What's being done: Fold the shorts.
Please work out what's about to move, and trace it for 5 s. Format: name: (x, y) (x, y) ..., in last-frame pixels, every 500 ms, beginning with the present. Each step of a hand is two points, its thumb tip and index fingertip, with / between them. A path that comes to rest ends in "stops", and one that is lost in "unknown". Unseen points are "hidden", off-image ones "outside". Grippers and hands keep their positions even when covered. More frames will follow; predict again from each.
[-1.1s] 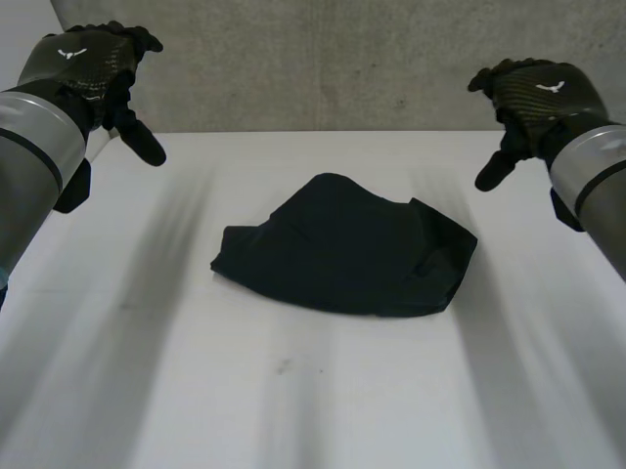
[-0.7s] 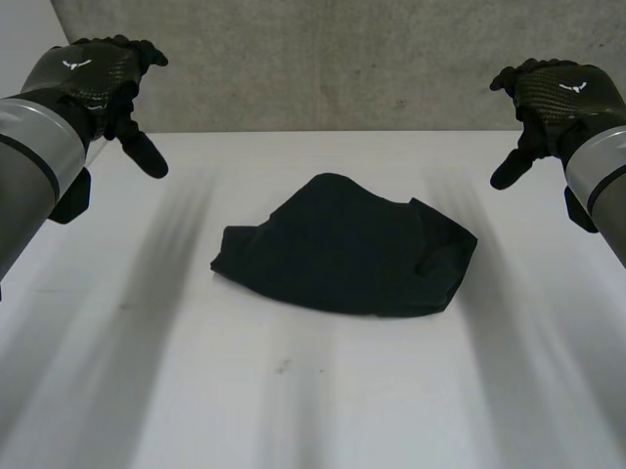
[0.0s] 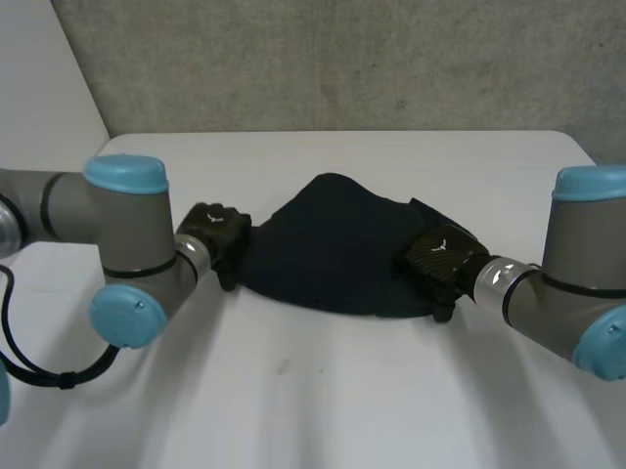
dark shorts: (344, 250) (330, 193) (315, 216) (300, 243) (290, 240) (290, 240) (308, 247) (333, 255) (339, 264) (339, 267) (352, 250)
left robot hand: (229, 287)/(248, 231) (199, 156)/(214, 114) (193, 107)/(204, 73) (200, 149)/(204, 86) (209, 207)/(214, 134) (232, 283)/(243, 237) (298, 286)/(324, 238) (377, 267)/(420, 208) (301, 247)/(349, 155) (245, 314)/(279, 219) (267, 339)/(288, 254)
right robot hand: (441, 319)/(399, 262) (482, 194)/(461, 165) (443, 174)/(425, 147) (392, 233)/(368, 174) (400, 290)/(369, 206) (426, 350)/(388, 266) (445, 354)/(410, 269) (461, 340)/(434, 255) (474, 315)/(421, 233) (375, 315)/(348, 269) (381, 254)/(364, 221)

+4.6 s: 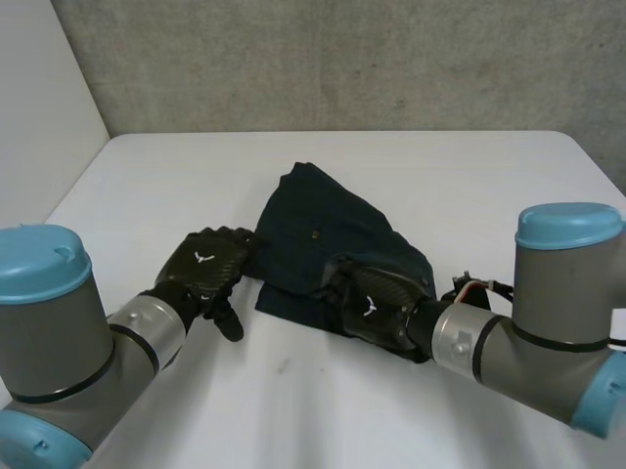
dark shorts: (339, 267) (356, 245) (370, 234) (380, 239) (389, 245) (397, 259) (393, 262) (375, 265) (352, 274) (340, 264) (328, 253)
left robot hand: (237, 337)/(267, 243) (276, 339)/(295, 257) (299, 332)/(313, 263) (295, 313)/(314, 255) (292, 293)/(316, 247) (291, 283)/(317, 242) (291, 288)/(314, 249) (277, 287)/(297, 253) (257, 280)/(273, 253) (237, 289)/(252, 259) (217, 298)/(230, 264)
right robot hand: (342, 318)/(327, 282) (393, 234)/(376, 201) (435, 204)/(414, 168) (463, 255)/(436, 206) (491, 305)/(458, 245) (478, 335)/(446, 257) (451, 329)/(430, 272) (445, 293)/(427, 260) (436, 272)/(415, 246) (427, 289)/(408, 261) (419, 307)/(402, 277)

